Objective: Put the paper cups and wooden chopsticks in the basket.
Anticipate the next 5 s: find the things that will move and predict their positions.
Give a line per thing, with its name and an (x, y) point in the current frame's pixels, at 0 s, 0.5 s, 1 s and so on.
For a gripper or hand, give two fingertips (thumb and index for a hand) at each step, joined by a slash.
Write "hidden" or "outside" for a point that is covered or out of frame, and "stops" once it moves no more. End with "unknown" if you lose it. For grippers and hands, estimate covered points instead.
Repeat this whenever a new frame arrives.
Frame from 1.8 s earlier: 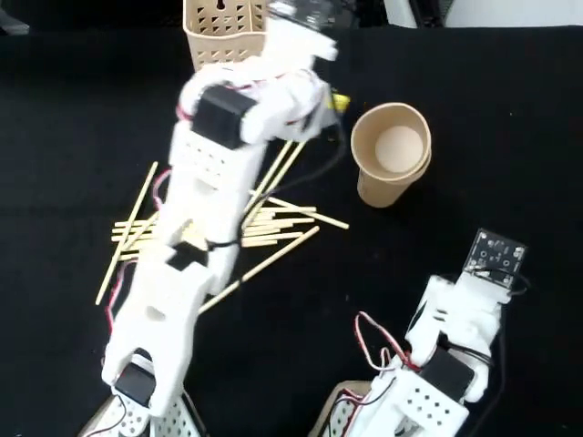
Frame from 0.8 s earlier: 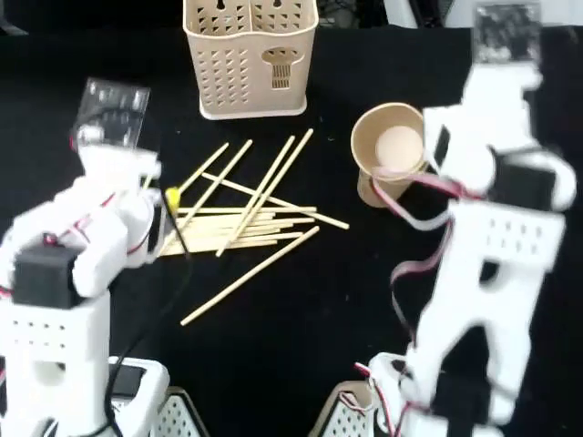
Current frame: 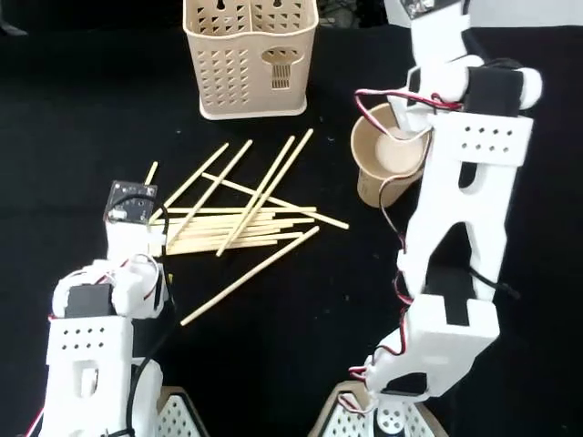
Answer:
right gripper: (405, 121)/(435, 117) (399, 141)/(430, 127) (418, 131)/(439, 126) (419, 132)/(436, 130) (408, 139)/(424, 136) (397, 147)/(412, 143) (383, 156)/(398, 151) (381, 160)/(396, 154) (387, 154)/(403, 148) (384, 162)/(398, 154) (369, 128)/(383, 121)

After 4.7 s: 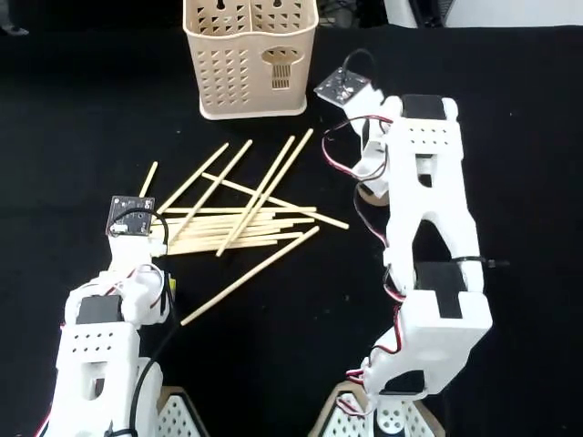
stack of paper cups: (384, 162) hidden hidden hidden (369, 29) (387, 28) (417, 27) (446, 26) (458, 25) stops
left gripper: (166, 288)/(150, 288) (166, 288)/(150, 288) (166, 288)/(150, 288) (165, 186)/(147, 187) (165, 84)/(144, 86) (172, 46)/(150, 48) (185, 51)/(161, 53) (197, 55)/(171, 58) (197, 47)/(169, 55) (179, 9)/(147, 39) (200, 20)/(173, 52)
right gripper: (383, 165)/(396, 157) (361, 104)/(374, 97) (339, 44)/(353, 38) (353, 37)/(367, 32) (366, 30)/(381, 25) (385, 26)/(399, 22) (407, 25)/(421, 21) (429, 23)/(443, 20) (437, 23)/(452, 19) stops
hand on the left: outside outside outside outside outside outside outside (130, 434)/(146, 424) outside (154, 421)/(151, 378) (151, 404)/(172, 379)

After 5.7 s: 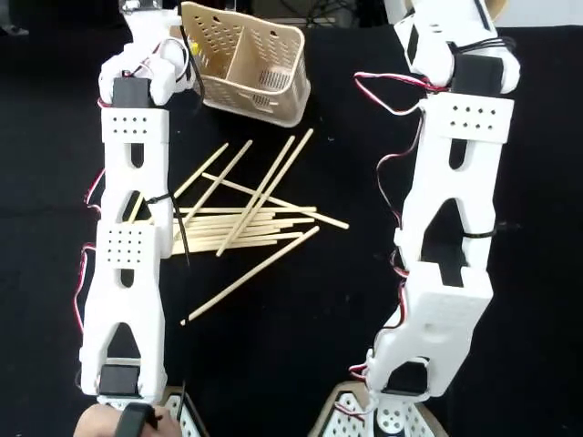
stack of paper cups: (458, 25) (458, 25) (458, 25) (458, 25) (458, 25) (422, 27) (355, 31) (335, 31) (334, 28) (333, 30) (320, 40)
beige plastic basket: (245, 66) (239, 51) (233, 66) (234, 79) (234, 87) (233, 86) (233, 86) (236, 88) (241, 90) (246, 90) (248, 90)
wooden chopstick: (127, 233) (128, 230) (128, 229) (128, 229) (128, 229) (128, 229) (128, 227) (129, 226) stops
left gripper: (198, 56)/(181, 60) (189, 63)/(179, 65) (183, 73)/(172, 75) (183, 80)/(171, 81) (183, 84)/(171, 84) (182, 82)/(170, 83) (182, 83)/(170, 84) (185, 85)/(173, 86) (190, 87)/(178, 88) (195, 88)/(183, 89) (196, 88)/(185, 89)
right gripper: (437, 23)/(452, 19) (437, 23)/(452, 19) (437, 23)/(452, 19) (437, 23)/(452, 19) (437, 23)/(452, 19) (406, 34)/(419, 28) (346, 49)/(359, 41) (325, 46)/(338, 39) (322, 43)/(336, 36) (323, 48)/(337, 40) (311, 65)/(324, 57)

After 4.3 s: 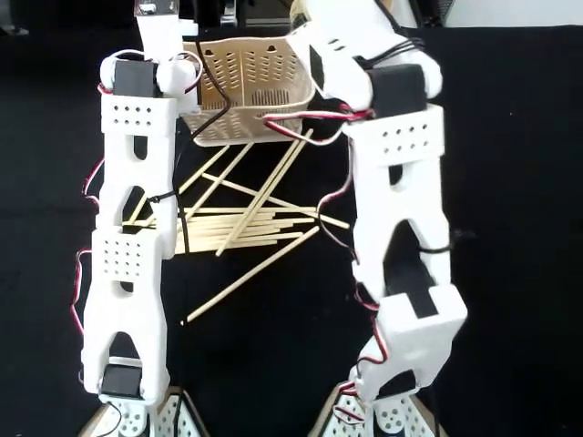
stack of paper cups: (338, 25) (325, 36) (313, 46) (302, 53) (294, 57) (290, 58) (287, 63) (279, 76) (277, 75) (272, 71) (266, 64)
left gripper: (194, 88)/(182, 89) (196, 88)/(184, 89) (198, 88)/(186, 89) (199, 88)/(187, 89) (199, 88)/(187, 89) (199, 88)/(187, 89) (199, 88)/(187, 89) (199, 88)/(187, 89) (200, 88)/(188, 89) (195, 81)/(183, 82) (190, 75)/(179, 77)
right gripper: (328, 41)/(342, 34) (316, 58)/(329, 50) (303, 76)/(316, 67) (294, 90)/(307, 80) (290, 97)/(302, 87) (289, 93)/(307, 80) (293, 75)/(316, 60) (291, 83)/(313, 69) (318, 70)/(341, 59) (376, 68)/(399, 59) (429, 92)/(448, 86)

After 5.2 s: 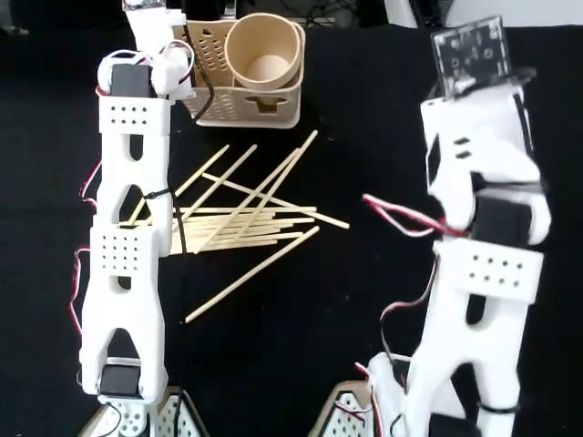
stack of paper cups: (264, 59) (262, 68) (264, 80) (265, 88) (265, 97) (262, 103) (263, 102) (262, 95) (260, 84) (278, 79) (279, 77)
beige plastic basket: (239, 75) (236, 78) (236, 86) (236, 89) (236, 94) (235, 96) (235, 95) (234, 93) (233, 89) (245, 86) (245, 93)
left gripper: (189, 74)/(177, 76) (186, 90)/(174, 92) (186, 95)/(174, 97) (186, 96)/(174, 98) (186, 98)/(175, 100) (185, 99)/(173, 101) (185, 99)/(173, 101) (184, 99)/(172, 101) (183, 98)/(171, 100) (191, 92)/(179, 95) (193, 95)/(181, 97)
right gripper: (448, 109)/(465, 105) (447, 109)/(463, 106) (425, 118)/(442, 115) (383, 104)/(399, 101) (328, 93)/(343, 90) (319, 104)/(334, 99) (315, 125)/(330, 119) (311, 131)/(325, 124) (306, 126)/(321, 119) (368, 132)/(383, 128) (389, 128)/(404, 127)

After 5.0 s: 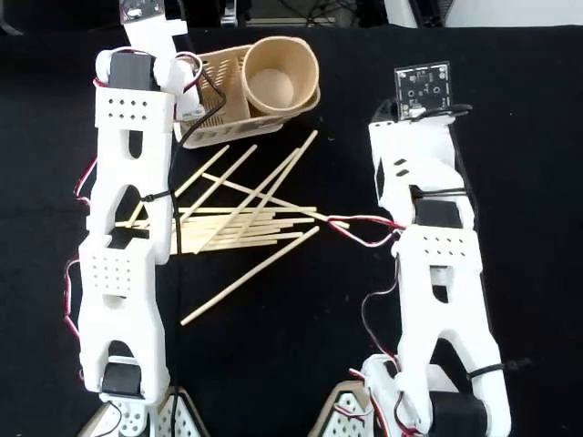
stack of paper cups: (279, 77) (271, 69) (262, 61) (256, 53) stops
beige plastic basket: (245, 93) (239, 90) (232, 86) (226, 83) stops
left gripper: (193, 95)/(181, 97) (188, 86)/(176, 89) (183, 77)/(171, 81) (180, 67)/(165, 73) (184, 51)/(157, 66) (174, 42)/(142, 63) (139, 55)/(110, 81) (83, 84)/(64, 114) (115, 228)/(93, 244) (128, 290)/(109, 298) (126, 299)/(108, 305)
right gripper: (389, 128)/(404, 127) (387, 134)/(403, 132) (386, 140)/(401, 138) (384, 146)/(399, 144) (383, 151)/(398, 148) (383, 151)/(398, 148) (373, 158)/(391, 153) (351, 175)/(372, 166) (296, 231)/(316, 208) (260, 260)/(270, 223) (248, 262)/(255, 223)

